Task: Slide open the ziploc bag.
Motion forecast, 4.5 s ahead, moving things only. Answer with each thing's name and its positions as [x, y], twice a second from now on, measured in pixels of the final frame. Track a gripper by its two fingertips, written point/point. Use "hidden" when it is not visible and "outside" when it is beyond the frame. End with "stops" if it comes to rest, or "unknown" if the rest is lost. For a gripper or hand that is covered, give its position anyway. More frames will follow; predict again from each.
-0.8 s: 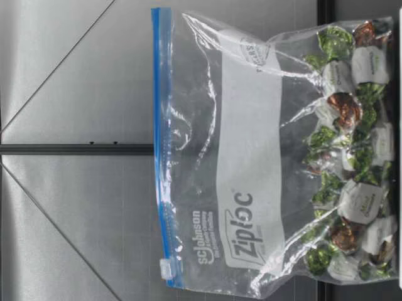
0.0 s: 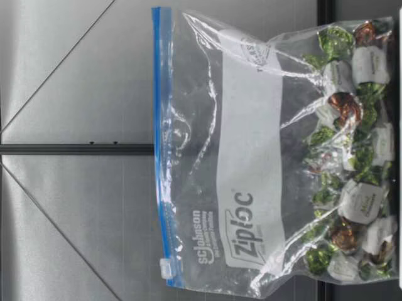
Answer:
clear ziploc bag of candies: [269, 154] [269, 154] [269, 154] [269, 154] [269, 153] [271, 153] [274, 153] [277, 157] [276, 157] [274, 154]
robot's right gripper: outside outside outside/[38, 188] [87, 270]/[118, 247] [139, 284]/[167, 255] [158, 274]/[168, 262] [169, 227]/[171, 225] [174, 145]/[176, 145] [169, 46]/[171, 47] outside/[173, 2]

